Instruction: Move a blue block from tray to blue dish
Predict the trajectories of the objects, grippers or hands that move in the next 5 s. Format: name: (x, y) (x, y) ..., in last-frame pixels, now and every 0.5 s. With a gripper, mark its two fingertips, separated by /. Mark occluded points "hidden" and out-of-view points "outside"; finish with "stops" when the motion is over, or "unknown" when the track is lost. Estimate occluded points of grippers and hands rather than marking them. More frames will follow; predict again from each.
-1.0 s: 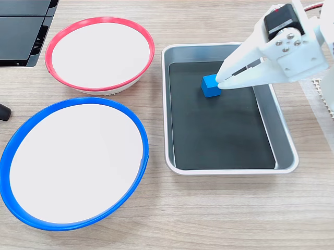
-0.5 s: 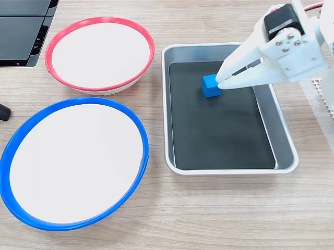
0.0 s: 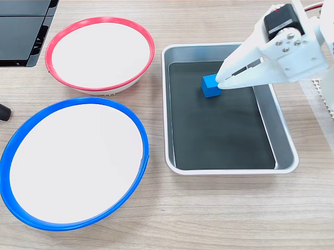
blue block: (212, 86) (212, 86) (212, 86) (212, 86) (212, 86) (210, 85) (207, 84) (165, 85) (94, 125) (66, 174) (66, 173)
white robot gripper: (218, 86)/(216, 80) (219, 86)/(217, 80) (227, 76)/(226, 69) (248, 41)/(249, 30) (233, 73)/(223, 51) (222, 92)/(208, 67) (216, 91)/(207, 73) (170, 98)/(165, 81) (94, 141)/(88, 121) (89, 174)/(79, 156) (148, 137)/(142, 124)

